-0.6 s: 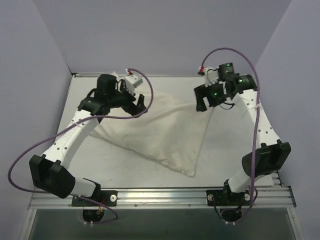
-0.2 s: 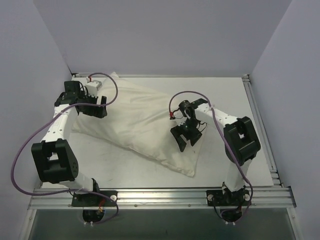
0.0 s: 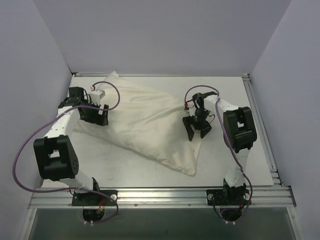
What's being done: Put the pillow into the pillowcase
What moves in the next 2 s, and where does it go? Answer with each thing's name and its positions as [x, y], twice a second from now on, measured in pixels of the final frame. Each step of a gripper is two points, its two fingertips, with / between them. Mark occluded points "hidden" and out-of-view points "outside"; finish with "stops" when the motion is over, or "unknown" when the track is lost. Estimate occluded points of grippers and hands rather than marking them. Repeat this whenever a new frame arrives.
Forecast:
cream pillow in pillowcase: [147, 122] [147, 122] [147, 120] [152, 115] [156, 111]
robot's left gripper: [94, 120]/[108, 124] [90, 119]/[104, 122] [77, 104]/[91, 106] [98, 129]/[110, 130] [88, 109]/[102, 112]
robot's right gripper: [190, 141]/[201, 138] [210, 110]/[223, 108] [166, 150]/[175, 139] [195, 130]/[208, 126] [210, 131]/[227, 127]

